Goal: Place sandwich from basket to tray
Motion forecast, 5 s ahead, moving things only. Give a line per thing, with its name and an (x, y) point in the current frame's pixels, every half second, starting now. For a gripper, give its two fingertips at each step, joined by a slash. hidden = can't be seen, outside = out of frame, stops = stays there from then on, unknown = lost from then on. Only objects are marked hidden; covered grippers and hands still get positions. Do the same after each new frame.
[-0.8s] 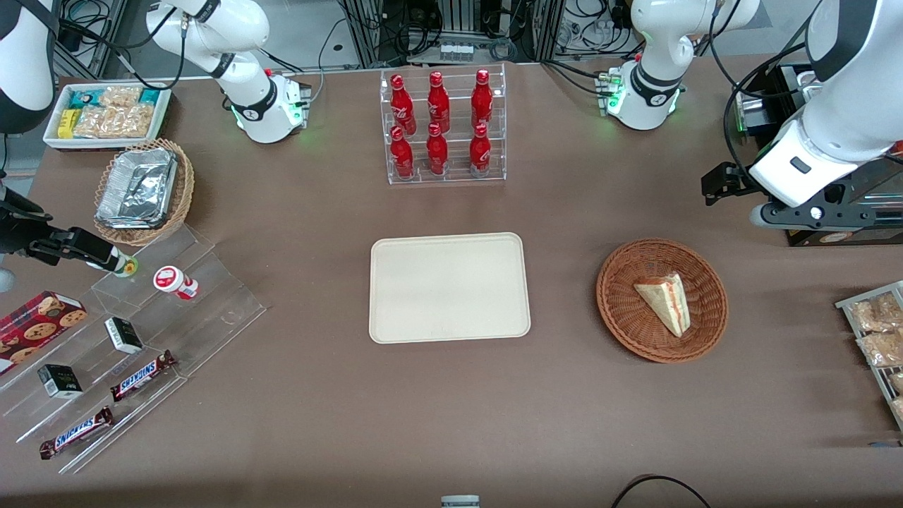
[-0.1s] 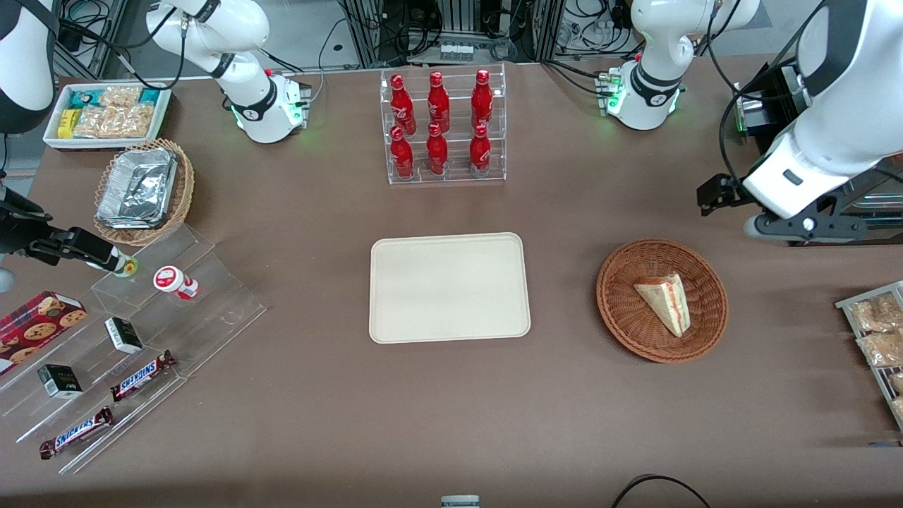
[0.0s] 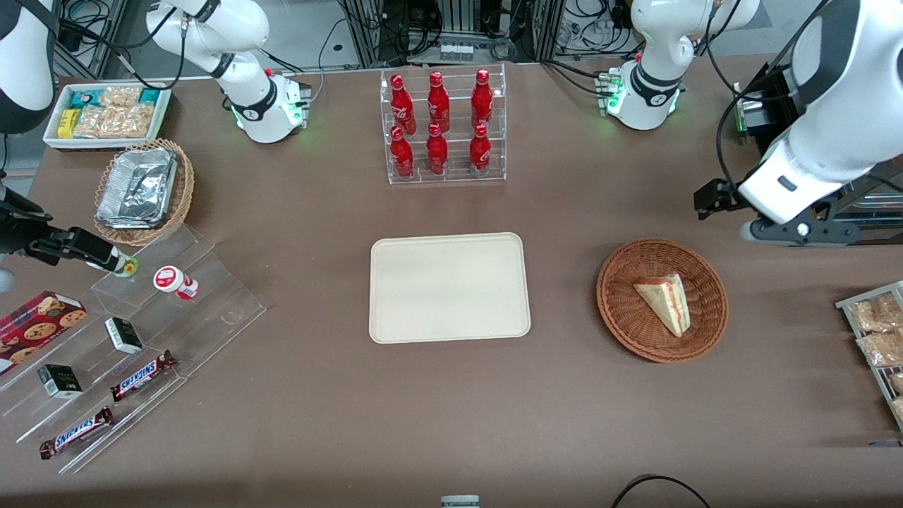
triangular sandwich: (666, 302) (666, 302) (666, 302) (666, 302) (666, 302) (666, 302) (666, 302) (666, 302) (670, 306) (623, 300) (576, 295)
gripper: (702, 216)/(758, 218) (683, 244)/(734, 247) (674, 267)/(720, 263) (670, 275)/(710, 263) (670, 277)/(707, 263) (664, 289)/(696, 271) (658, 292)/(689, 274) (659, 293)/(679, 280) (668, 294)/(675, 289) (661, 289)/(666, 286) (594, 272)/(600, 271)

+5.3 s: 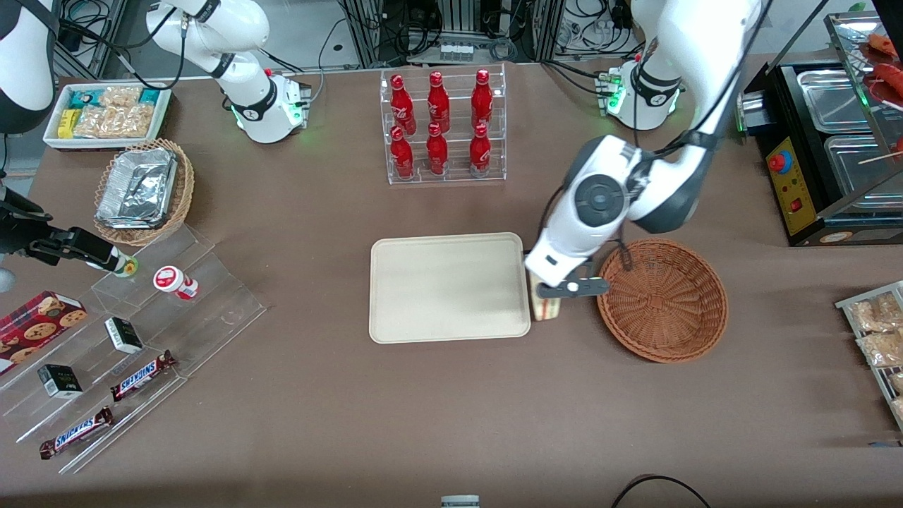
triangular sandwich: (543, 291) (505, 289) (468, 287) (454, 286) stops
gripper: (544, 268)/(550, 267) (484, 266)/(490, 266) (451, 266)/(457, 265) (450, 269)/(456, 268) (443, 268)/(461, 265) (428, 269)/(467, 263) (429, 266)/(470, 262) (464, 272)/(508, 267) (540, 273)/(587, 272) (607, 253)/(657, 255) (664, 232)/(717, 235)

